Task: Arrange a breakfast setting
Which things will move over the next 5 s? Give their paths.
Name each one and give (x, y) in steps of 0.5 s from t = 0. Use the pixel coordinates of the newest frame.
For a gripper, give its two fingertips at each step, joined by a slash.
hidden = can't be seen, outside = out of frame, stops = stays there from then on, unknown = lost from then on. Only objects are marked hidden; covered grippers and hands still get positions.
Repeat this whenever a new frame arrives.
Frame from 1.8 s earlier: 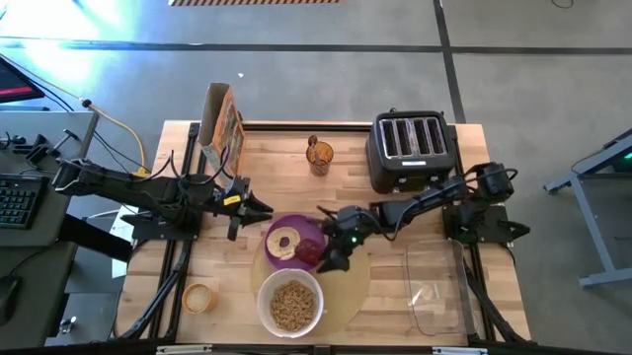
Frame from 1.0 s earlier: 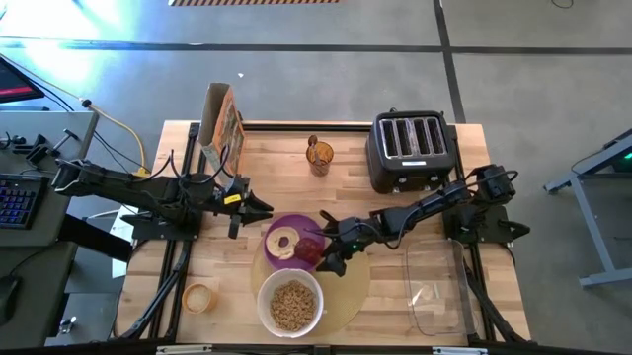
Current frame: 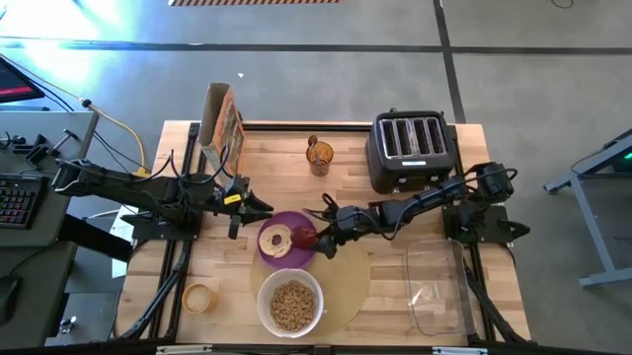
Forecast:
robot's left gripper: (273, 210)/(273, 215) (273, 210)/(273, 215) (273, 210)/(273, 215) (273, 210)/(273, 215) (274, 209)/(273, 214) (275, 190)/(275, 195) (275, 179)/(275, 184) stops
robot's right gripper: (307, 247)/(315, 237) (307, 242)/(316, 233) (307, 250)/(315, 241) (306, 243)/(312, 235) (306, 205)/(305, 199) (306, 175)/(304, 164) (305, 162)/(306, 154) (300, 159)/(301, 143) (309, 142)/(310, 122) (309, 146)/(310, 128) (308, 149)/(310, 132)

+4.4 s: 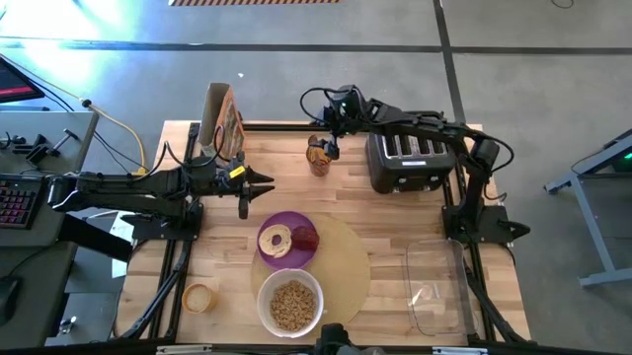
spoon with purple handle: (316, 154) (316, 154) (316, 154) (316, 154) (316, 154) (316, 154) (317, 153) (319, 150) (324, 145) (330, 148) (332, 171)
robot's right gripper: (309, 145)/(310, 127) (308, 149)/(309, 132) (310, 148)/(311, 136) (310, 144)/(312, 136) (311, 141)/(311, 138) (312, 139)/(312, 139) (314, 137)/(314, 137) (317, 131)/(317, 131) (322, 125)/(322, 125) (333, 123)/(333, 123) (331, 148)/(331, 148)

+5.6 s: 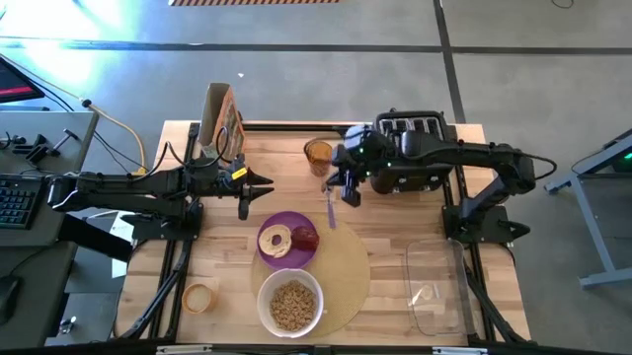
spoon with purple handle: (330, 206) (333, 236) (336, 268) (337, 286) (337, 299) (348, 307) stops
robot's right gripper: (329, 184)/(329, 184) (333, 212)/(333, 212) (337, 246)/(337, 246) (340, 266)/(340, 266) (343, 275)/(343, 275) (342, 271)/(342, 271) (347, 277)/(347, 277) (355, 286)/(355, 286) (357, 293)/(357, 293) (349, 304)/(349, 304) (349, 304)/(349, 304)

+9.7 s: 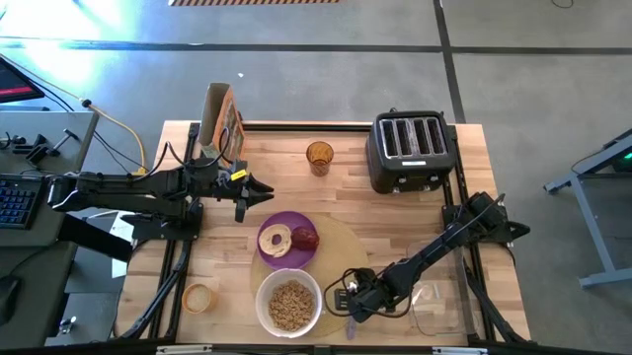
spoon with purple handle: (352, 311) (352, 305) (350, 304) (349, 303) (350, 299) (351, 293) (352, 291) (343, 289) (338, 287) stops
robot's right gripper: (352, 307)/(352, 307) (350, 304)/(350, 304) (347, 305)/(348, 305) (343, 302)/(343, 302) (348, 295)/(348, 295) (352, 286)/(352, 286) (354, 290)/(354, 290) (344, 286)/(344, 286) (335, 287)/(335, 287) stops

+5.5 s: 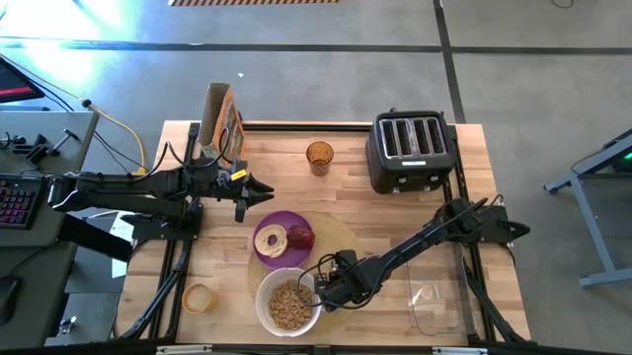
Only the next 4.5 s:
robot's left gripper: (274, 191)/(274, 195) (274, 191)/(274, 195) (274, 191)/(274, 195) (274, 191)/(274, 195) (274, 191)/(274, 195) (274, 191)/(274, 195) (274, 191)/(274, 195) (274, 191)/(274, 195) (266, 187)/(266, 191) (251, 203)/(249, 208)
robot's right gripper: (334, 283)/(340, 283) (331, 247)/(336, 244) (329, 218)/(331, 212) (364, 213)/(364, 207) (392, 212)/(391, 207) (404, 215)/(402, 210) (400, 219)/(399, 213) stops

